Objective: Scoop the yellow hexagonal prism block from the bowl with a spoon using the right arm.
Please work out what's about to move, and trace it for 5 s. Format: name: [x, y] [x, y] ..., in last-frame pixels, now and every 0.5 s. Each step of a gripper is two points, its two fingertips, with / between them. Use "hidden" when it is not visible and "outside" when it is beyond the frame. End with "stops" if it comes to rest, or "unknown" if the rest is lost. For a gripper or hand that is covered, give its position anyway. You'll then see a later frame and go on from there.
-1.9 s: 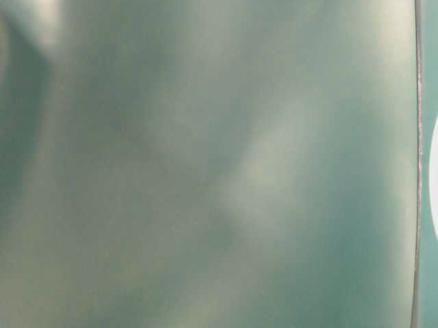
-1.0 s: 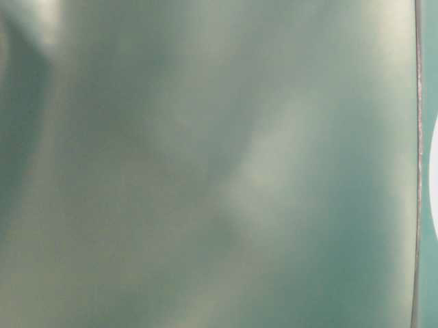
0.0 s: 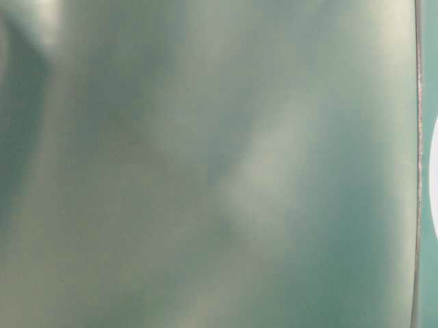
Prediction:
red plastic spoon: hidden hidden hidden hidden hidden hidden hidden hidden [434, 51] [408, 69] [394, 85]
robot's right gripper: outside outside outside outside outside outside outside outside outside [350, 26]/[357, 34] [347, 61]/[354, 63]

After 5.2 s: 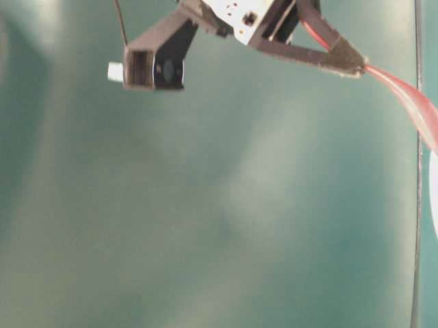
red plastic spoon: [396, 87] [401, 94] [417, 93] [433, 92] hidden hidden hidden [433, 173] [429, 161] [425, 159] [412, 126]
robot's right gripper: [350, 71]/[356, 74] [381, 95]/[380, 94] [412, 91]/[405, 92] outside/[434, 93] outside/[437, 134] [436, 167]/[425, 160] [425, 183]/[415, 174] [425, 186]/[415, 176] [414, 172]/[406, 163] [406, 171]/[400, 163] [367, 133]/[369, 126]

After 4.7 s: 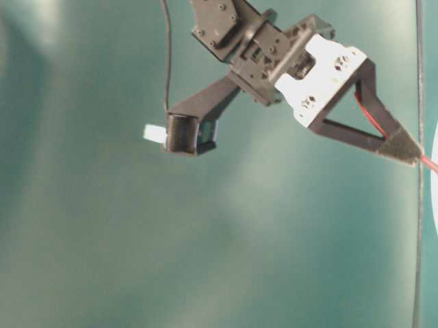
red plastic spoon: [423, 159] [403, 100] [424, 95] hidden hidden hidden hidden hidden hidden [424, 171] [394, 172]
robot's right gripper: [404, 169]/[397, 161] [379, 99]/[382, 90] [408, 96]/[405, 85] [435, 92]/[425, 81] outside/[437, 118] outside/[428, 155] [430, 191]/[421, 174] [429, 175]/[422, 160] [420, 178]/[415, 164] [416, 183]/[412, 169] [399, 171]/[397, 159]

